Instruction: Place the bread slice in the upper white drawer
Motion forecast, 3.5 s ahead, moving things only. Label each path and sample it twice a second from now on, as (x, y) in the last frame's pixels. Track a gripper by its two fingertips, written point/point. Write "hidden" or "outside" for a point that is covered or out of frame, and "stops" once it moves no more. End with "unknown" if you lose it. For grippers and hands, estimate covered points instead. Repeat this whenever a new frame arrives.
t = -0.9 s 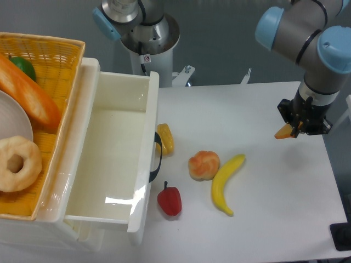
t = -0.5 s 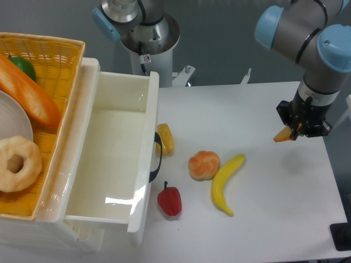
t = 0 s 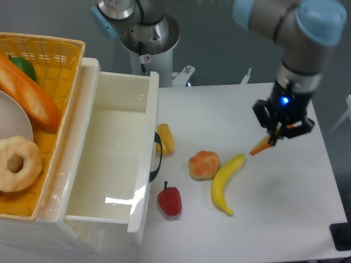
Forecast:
bread slice: (270, 140) (220, 125) (164, 121) (127, 135) (106, 163) stops
gripper: (274, 142)/(274, 142) (235, 115)/(235, 115) (157, 112)/(157, 112) (118, 130)/(115, 128) (128, 135)/(90, 118) (190, 137)/(150, 125) (283, 121)/(246, 114) (296, 142)/(267, 126)

